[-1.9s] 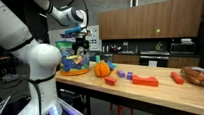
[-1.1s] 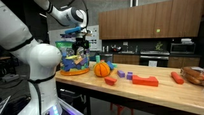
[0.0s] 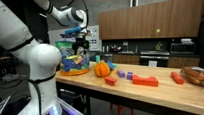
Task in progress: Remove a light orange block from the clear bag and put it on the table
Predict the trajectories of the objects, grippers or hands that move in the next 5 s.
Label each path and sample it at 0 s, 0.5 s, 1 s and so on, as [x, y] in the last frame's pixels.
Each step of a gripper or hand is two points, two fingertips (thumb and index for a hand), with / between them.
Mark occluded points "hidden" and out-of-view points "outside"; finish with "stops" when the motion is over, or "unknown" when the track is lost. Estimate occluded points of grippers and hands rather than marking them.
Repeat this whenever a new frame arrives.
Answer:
gripper: [85, 55]/[76, 56] [85, 55]/[76, 56] [90, 49]/[81, 51] [90, 38]/[82, 42] [86, 29]/[79, 35] [81, 29]/[75, 35] [81, 29]/[75, 35] [82, 33]/[75, 38] [82, 40]/[76, 45] [83, 45]/[76, 49] [84, 48]/[77, 52]

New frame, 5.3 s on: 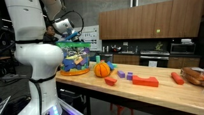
clear bag of blocks: [73, 58] [73, 58] [73, 58] [73, 58] [73, 58] [73, 58] [74, 58] [74, 58] [75, 58] [77, 58] [78, 58]
hand on the left: outside outside [111, 58]/[111, 60] [134, 62]/[133, 64] [152, 64]/[151, 66] outside outside [202, 59]/[203, 62] outside outside outside
gripper: [85, 49]/[78, 53] [85, 49]/[78, 53] [85, 51]/[78, 54] [87, 54]/[80, 58] [89, 56]/[82, 59] [89, 56]/[83, 59] [89, 56]/[82, 59] [89, 56]/[83, 59] [90, 57]/[83, 59] [88, 58]/[86, 59] [87, 59]/[87, 59]

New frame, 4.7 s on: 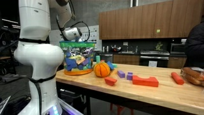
hand on the left: outside outside outside [189, 52]/[189, 55] [176, 52]/[176, 55] outside outside [171, 44]/[167, 46] [173, 44]/[170, 47] [175, 45]/[172, 47] [173, 44]/[170, 46]
hand on the right: outside outside outside [192, 52]/[188, 57] [175, 52]/[173, 57] [160, 52]/[160, 56] [168, 49]/[166, 53] [177, 48]/[175, 49] [175, 49]/[172, 51] [173, 50]/[169, 52] [171, 50]/[168, 52]
gripper: [88, 59]/[87, 59] [87, 59]/[87, 59] [88, 58]/[86, 59] [89, 57]/[85, 59] [89, 57]/[84, 59] [89, 57]/[84, 59] [90, 56]/[83, 59] [87, 49]/[81, 53] [82, 50]/[76, 52] [79, 52]/[73, 53] [77, 51]/[71, 52]

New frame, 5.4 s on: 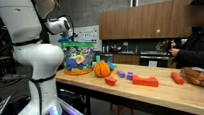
hand on the left: [167, 42]/[163, 43] [168, 44]/[165, 45] [163, 38]/[161, 39] [159, 38]/[156, 40] outside outside outside outside outside outside outside
hand on the right: [171, 49]/[169, 51] [171, 46]/[168, 48] [167, 38]/[162, 38] [162, 38]/[159, 37] outside outside outside [195, 56]/[199, 57] outside outside outside
gripper: [78, 52]/[72, 53] [79, 49]/[73, 51] [84, 47]/[78, 49] [84, 48]/[79, 49] [84, 48]/[79, 49] [84, 48]/[79, 49] [84, 49]/[79, 50] [83, 51]/[78, 53] [82, 54]/[76, 54] stops

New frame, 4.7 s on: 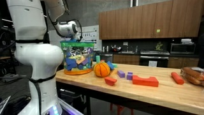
light orange block: hidden hidden hidden hidden hidden hidden hidden hidden hidden [86, 48] [87, 43]
gripper: [82, 55]/[76, 55] [83, 55]/[77, 55] [83, 55]/[77, 56] [82, 55]/[77, 55] [83, 57]/[77, 57] [84, 60]/[78, 59] [83, 60]/[80, 60] [84, 58]/[82, 58] [86, 54]/[84, 55] [87, 49]/[85, 49] [87, 44]/[85, 44]

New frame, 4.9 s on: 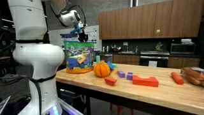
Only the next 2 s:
light orange block: [86, 44] [90, 40] [94, 39] [103, 43] [110, 49]
gripper: [87, 45]/[85, 45] [89, 40]/[87, 41] [93, 40]/[91, 41] [102, 44]/[101, 44] [108, 49]/[107, 50]

